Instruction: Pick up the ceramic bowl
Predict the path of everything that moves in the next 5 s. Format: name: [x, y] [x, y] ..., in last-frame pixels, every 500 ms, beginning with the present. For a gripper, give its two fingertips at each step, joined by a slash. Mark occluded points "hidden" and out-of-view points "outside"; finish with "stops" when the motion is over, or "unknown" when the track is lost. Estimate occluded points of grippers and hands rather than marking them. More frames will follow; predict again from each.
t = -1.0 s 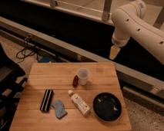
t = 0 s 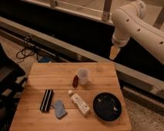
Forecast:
robot's right gripper: [112, 59]/[121, 45] [112, 59]/[121, 45] [113, 60]/[121, 46] [114, 64]/[122, 49] [116, 68]/[125, 53] [117, 71]/[126, 55] [119, 74]/[127, 58] [120, 77]/[128, 61] [122, 81]/[130, 64] [122, 85]/[131, 67] [122, 91]/[131, 73]

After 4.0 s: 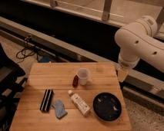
robot's right gripper: [122, 81]/[130, 64] [122, 85]/[131, 67] [122, 91]/[131, 73] [121, 94]/[131, 76] [119, 96]/[128, 78] [121, 98]/[130, 81] [124, 103]/[133, 85] [121, 104]/[130, 87] [122, 106]/[132, 89] [122, 107]/[131, 90] [120, 107]/[130, 91]

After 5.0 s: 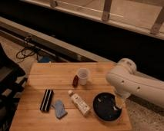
robot's right gripper: [120, 107]/[130, 91] [122, 106]/[131, 90] [121, 106]/[131, 91] [122, 106]/[131, 91] [122, 106]/[131, 92] [122, 106]/[131, 92] [118, 103]/[127, 91] [114, 104]/[123, 92] [114, 105]/[123, 94] [114, 106]/[122, 96] [114, 106]/[123, 97]

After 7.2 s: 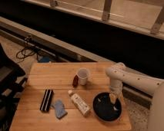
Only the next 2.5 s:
black ceramic bowl: [107, 107] [107, 107] [106, 105] [106, 102] [107, 100] [108, 97]
robot's right gripper: [113, 105]/[118, 98] [114, 101]/[116, 98] [113, 96]/[115, 93] [112, 94]/[115, 89] [111, 94]/[116, 86] [112, 95]/[118, 86]

